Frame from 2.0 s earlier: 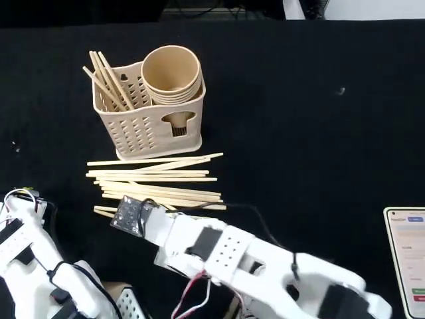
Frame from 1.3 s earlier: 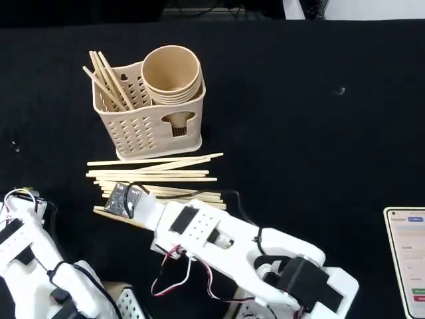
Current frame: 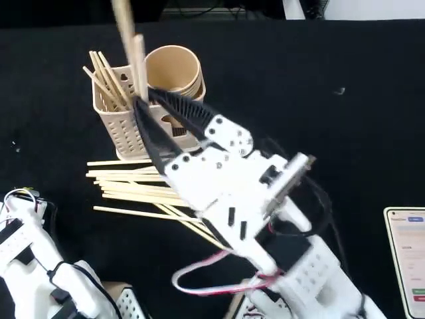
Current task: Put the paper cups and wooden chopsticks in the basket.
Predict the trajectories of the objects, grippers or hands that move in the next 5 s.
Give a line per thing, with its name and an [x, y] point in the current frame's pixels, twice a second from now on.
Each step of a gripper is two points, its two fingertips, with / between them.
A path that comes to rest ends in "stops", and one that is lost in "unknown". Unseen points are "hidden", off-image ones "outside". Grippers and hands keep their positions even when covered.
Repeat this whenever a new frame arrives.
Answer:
wooden chopstick: [135, 66] [118, 45] [110, 68] [113, 85] [115, 98] stops
wooden chopstick: [143, 101] [121, 52] [129, 81] [126, 87] [123, 92] stops
wooden chopstick: [155, 215] [155, 215] [155, 215] [155, 215] [155, 215] [153, 223] [164, 237] [165, 216] [163, 231] [166, 243] [164, 235]
wooden chopstick: [164, 202] [164, 202] [164, 202] [164, 202] [164, 202] [159, 219] [171, 236] [167, 217] [166, 227] [166, 233] [166, 229]
wooden chopstick: [175, 216] [175, 216] [175, 216] [175, 216] [175, 216] [165, 219] [175, 233] [174, 239] [173, 239] [171, 237] [174, 233]
wooden chopstick: [179, 213] [179, 213] [179, 213] [179, 213] [179, 213] [178, 217] [179, 223] [178, 235] [176, 235] [175, 233] [175, 229]
right gripper: [135, 98]/[147, 89] [111, 45]/[122, 41] [112, 66]/[129, 53] [142, 149]/[158, 131] [169, 219]/[182, 197] [172, 228]/[179, 215] [180, 240]/[183, 231] [169, 229]/[175, 214] [151, 239]/[159, 216] [149, 241]/[156, 220] [149, 231]/[154, 217]

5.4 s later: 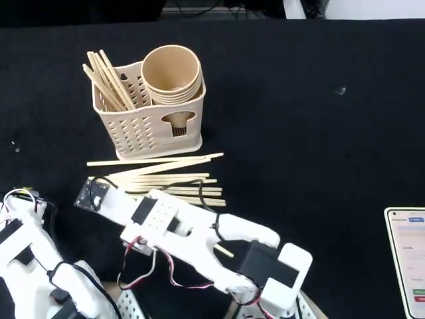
wooden chopstick: [163, 229] [166, 229] [168, 228] [168, 228] [168, 231] [169, 235] [166, 242] [164, 245] stops
wooden chopstick: [166, 226] [163, 216] [165, 207] [166, 216] [165, 217] [165, 219] [166, 223] [164, 223] [157, 215] [146, 190] [128, 114]
wooden chopstick: [163, 203] [163, 201] [163, 201] [163, 201] [163, 202] [163, 202] [163, 209] [162, 214] [158, 212] [150, 192] [134, 121]
wooden chopstick: [175, 229] [171, 225] [171, 225] [171, 225] [170, 225] stops
right gripper: [149, 224]/[152, 215] [141, 203]/[146, 197] [138, 171]/[145, 167] [150, 206]/[160, 191] [151, 210]/[161, 194] [151, 215]/[162, 197] [157, 222]/[167, 204] [159, 221]/[164, 212] [157, 216]/[161, 210] [151, 197]/[156, 191] [132, 127]/[141, 120]

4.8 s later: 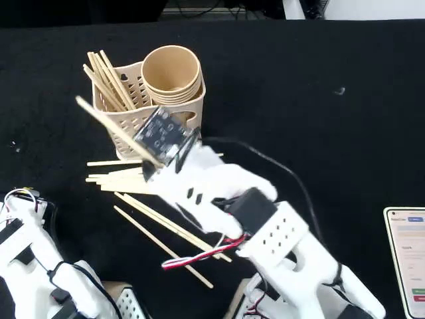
wooden chopstick: [135, 146] [118, 66] [110, 37] [113, 58] [124, 90] stops
wooden chopstick: [139, 150] [125, 76] [112, 41] [117, 61] [135, 87] stops
wooden chopstick: [167, 225] [167, 225] [167, 225] [167, 225] [167, 225] [167, 225] [167, 225] [167, 225] [169, 223] [169, 219] [129, 126]
wooden chopstick: [177, 227] [177, 227] [177, 227] [177, 227] [177, 227] [177, 227] [177, 227] [177, 227] [177, 227] [179, 226] [136, 135]
right gripper: [144, 161]/[151, 156] [115, 76]/[126, 67] [99, 27]/[111, 23] [101, 44]/[113, 39] [109, 74]/[125, 63] [131, 160]/[149, 143] [154, 229]/[169, 208] [151, 224]/[166, 205] [157, 216]/[162, 210] [150, 206]/[155, 200] [118, 120]/[127, 113]

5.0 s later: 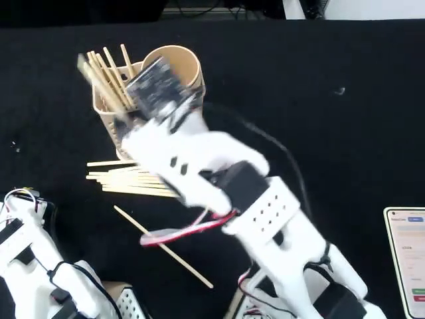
wooden chopstick: [137, 88] [137, 88] [137, 88] [126, 91] stops
wooden chopstick: [129, 126] [114, 32] [112, 47] [118, 94] stops
wooden chopstick: [136, 135] [118, 40] [115, 53] [123, 93] stops
wooden chopstick: [162, 194] [162, 194] [162, 194] [162, 194] [162, 195] [162, 202] [170, 216] [147, 174] [123, 98] [118, 67] [124, 90]
wooden chopstick: [161, 190] [161, 190] [161, 190] [161, 190] [161, 192] [162, 199] [171, 214] [148, 171] [125, 96] [123, 64] [133, 82]
wooden chopstick: [160, 189] [160, 189] [160, 189] [160, 189] [160, 191] [161, 197] [171, 212] [147, 169] [125, 93] [122, 60] [134, 75]
right gripper: [118, 120]/[127, 113] [99, 12]/[111, 8] [101, 39]/[112, 33] [133, 98]/[152, 85] [155, 213]/[169, 192] [162, 206]/[168, 192] [166, 217]/[170, 210] [151, 181]/[157, 173] [116, 100]/[127, 90] [108, 61]/[123, 50] [131, 76]/[154, 63]

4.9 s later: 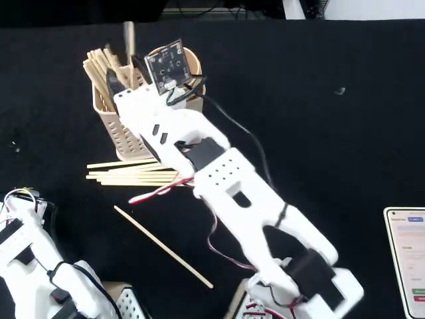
wooden chopstick: [131, 80] [139, 92] stops
wooden chopstick: [131, 73] [145, 81] stops
wooden chopstick: [161, 184] [161, 184] [161, 184] [161, 184] [161, 184] [161, 187] [161, 187] [161, 187] [151, 206] [149, 218] [152, 222]
wooden chopstick: [157, 179] [157, 179] [157, 179] [157, 179] [157, 179] [157, 182] [157, 183] [157, 183] [158, 199] [159, 207] [159, 211]
wooden chopstick: [146, 176] [146, 176] [146, 176] [146, 176] [146, 176] [147, 178] [147, 179] [147, 179] [151, 193] [153, 199] [153, 199]
wooden chopstick: [149, 173] [149, 173] [149, 173] [149, 173] [149, 173] [150, 175] [150, 175] [149, 175] [142, 186] [138, 191] [138, 191]
right gripper: [109, 69]/[133, 56] [218, 101]/[237, 93] [217, 143]/[238, 141] [205, 165]/[225, 161] [198, 176]/[213, 171] [197, 183]/[204, 176] [180, 187]/[190, 175] [175, 194]/[184, 175] [176, 213]/[181, 201] [172, 229]/[178, 211] [166, 233]/[173, 212]

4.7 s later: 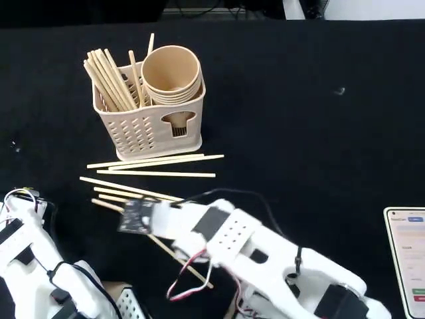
wooden chopstick: [163, 247] [166, 243] [170, 240] [173, 237] [169, 198] [163, 163] [169, 159] stops
wooden chopstick: [151, 220] [152, 223] [153, 225] [154, 228] [147, 187] [110, 93] [100, 48] [106, 63] [116, 97] stops
wooden chopstick: [159, 207] [159, 213] [159, 220] [159, 226] [159, 191] [126, 114] [114, 71] [126, 80] [143, 110] [144, 116] [144, 116]
right gripper: [169, 234]/[177, 209] [164, 233]/[170, 214] [158, 231]/[163, 218] [153, 230]/[156, 222] [141, 188]/[145, 181] [104, 98]/[112, 90] [82, 34]/[93, 27] [85, 23]/[103, 15] [121, 82]/[145, 69] [158, 153]/[185, 131] [159, 160]/[187, 136]

